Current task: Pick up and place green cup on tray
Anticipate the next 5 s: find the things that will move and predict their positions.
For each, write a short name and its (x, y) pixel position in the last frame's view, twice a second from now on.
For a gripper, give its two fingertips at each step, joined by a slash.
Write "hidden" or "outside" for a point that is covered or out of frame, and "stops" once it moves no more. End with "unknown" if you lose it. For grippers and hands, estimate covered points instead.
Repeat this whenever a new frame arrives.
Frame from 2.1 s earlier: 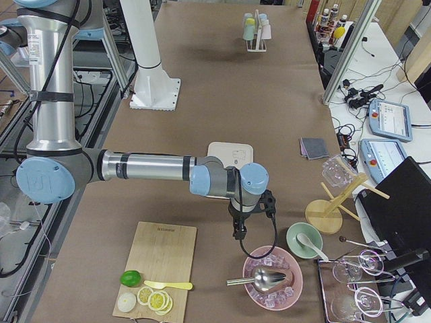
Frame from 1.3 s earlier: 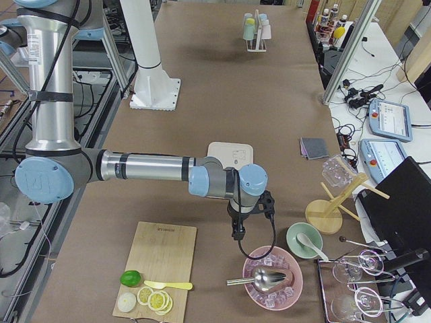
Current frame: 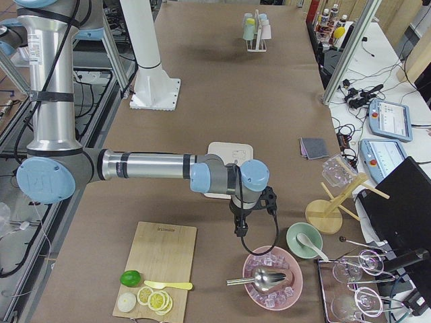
robot's left gripper: outside outside outside outside outside/(239, 3) outside/(241, 7) (252, 7)/(240, 15) (255, 15)/(242, 20) (257, 21)/(245, 22) (253, 27)/(242, 25) (250, 30)/(240, 26)
robot's right gripper: (234, 209)/(237, 232) (234, 210)/(239, 233) (234, 214)/(239, 237) (234, 214)/(239, 237) (235, 213)/(239, 236) (236, 210)/(242, 233) (243, 203)/(249, 224) (250, 195)/(253, 214) (247, 184)/(246, 202) (239, 182)/(237, 200) (226, 190)/(224, 209)

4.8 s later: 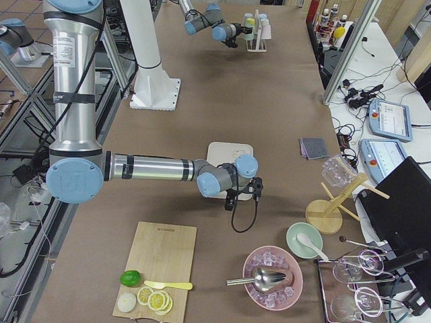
cream rectangular tray: (229, 170) (229, 170) (230, 166) (232, 154) (235, 142) (235, 123) (233, 102) (231, 93) stops
green cup: (249, 32) (249, 32) (249, 32) (249, 32) (249, 32) (249, 31) (249, 31) (250, 28) (251, 21) (252, 11) (254, 12)
robot's left gripper: (251, 29)/(240, 25) (251, 32)/(240, 28) (252, 36)/(242, 32) (252, 37)/(242, 33) (253, 37)/(243, 33) (253, 37)/(244, 33) (253, 36)/(245, 34) (254, 34)/(247, 32) (254, 28)/(247, 26) (255, 17)/(248, 16) (259, 13)/(251, 13)
robot's right gripper: (229, 188)/(227, 207) (223, 193)/(221, 210) (222, 195)/(221, 206) (222, 198)/(222, 199) (229, 174)/(229, 175) (236, 134)/(236, 135) (230, 114)/(230, 114) (227, 110)/(227, 111) (234, 112)/(233, 119) (243, 143)/(241, 156) (226, 201)/(227, 219)

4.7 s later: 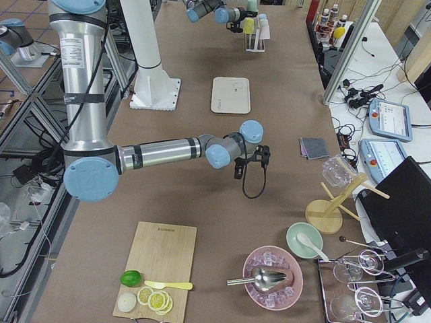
green cup: (252, 7) (255, 15) (258, 22) (258, 32) (254, 44) (245, 57) (241, 69) (239, 74) (237, 77) (236, 80) (235, 83)
robot's left gripper: (256, 13)/(248, 12) (261, 16)/(252, 16) (264, 24)/(256, 27) (269, 34)/(262, 39) (260, 46)/(252, 52) (252, 60)/(242, 65) (247, 75)/(237, 78) (241, 82)/(231, 83) (241, 85)/(232, 86) (241, 87)/(232, 88) (241, 88)/(232, 90)
robot's right gripper: (238, 163)/(236, 177) (222, 213)/(224, 233) (224, 220)/(228, 245) (226, 221)/(230, 246) (225, 221)/(229, 246) (224, 222)/(227, 246) (223, 221)/(226, 246) (223, 220)/(226, 245) (222, 220)/(225, 245) (222, 220)/(224, 245) (219, 222)/(222, 247)

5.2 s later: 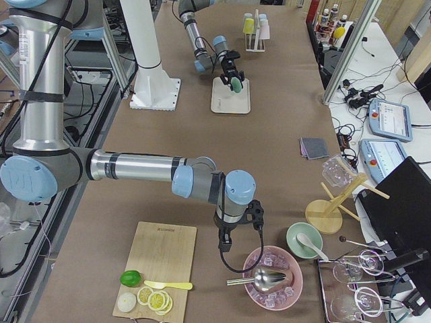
robot's left gripper: (241, 89)/(232, 91) (240, 92)/(231, 93) (241, 87)/(228, 90) (241, 84)/(227, 87) (240, 82)/(226, 85) (244, 79)/(231, 84) (253, 66)/(240, 73) (259, 48)/(249, 59) (260, 44)/(250, 56) (264, 36)/(255, 46) (266, 12)/(260, 19)
robot's right gripper: (219, 222)/(221, 247) (219, 223)/(221, 248) (218, 225)/(219, 250) (218, 225)/(219, 250) (218, 225)/(219, 250) (218, 225)/(219, 250) (217, 225)/(219, 250) (217, 226)/(219, 251) (217, 226)/(219, 251) (217, 227)/(218, 252) (215, 229)/(215, 255)

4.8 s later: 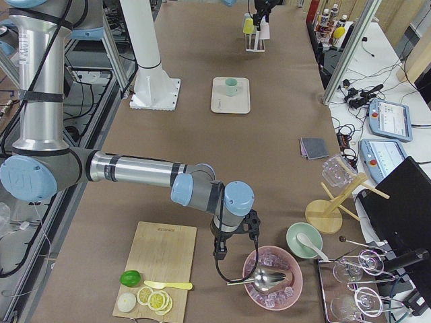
robot's left gripper: (266, 23)/(258, 31) outside/(260, 3) outside outside stops

